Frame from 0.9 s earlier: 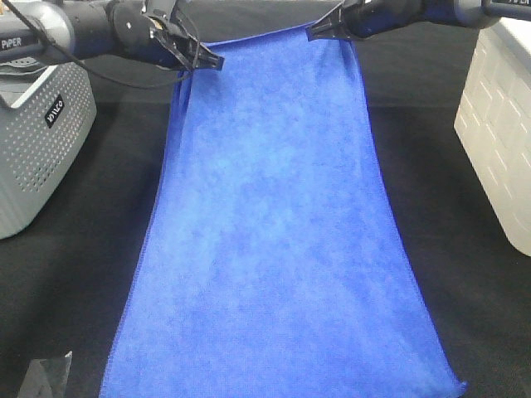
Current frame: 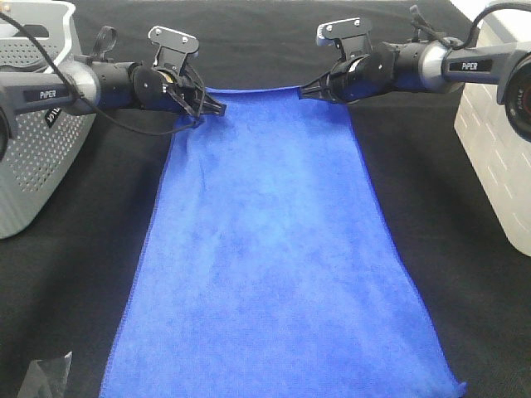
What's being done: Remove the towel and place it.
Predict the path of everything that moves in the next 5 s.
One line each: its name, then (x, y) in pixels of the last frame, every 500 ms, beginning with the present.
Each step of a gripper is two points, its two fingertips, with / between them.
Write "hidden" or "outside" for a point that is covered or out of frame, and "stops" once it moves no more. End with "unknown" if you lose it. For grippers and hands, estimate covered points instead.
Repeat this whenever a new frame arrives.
left gripper: (197, 119)/(192, 119) (207, 117)/(188, 119) (206, 82)/(183, 77) (161, 53)/(110, 40) (80, 54)/(24, 40) outside outside outside outside outside outside
right gripper: (331, 102)/(336, 103) (325, 108)/(344, 106) (333, 76)/(368, 69) (374, 41)/(419, 32) outside outside outside outside outside outside outside

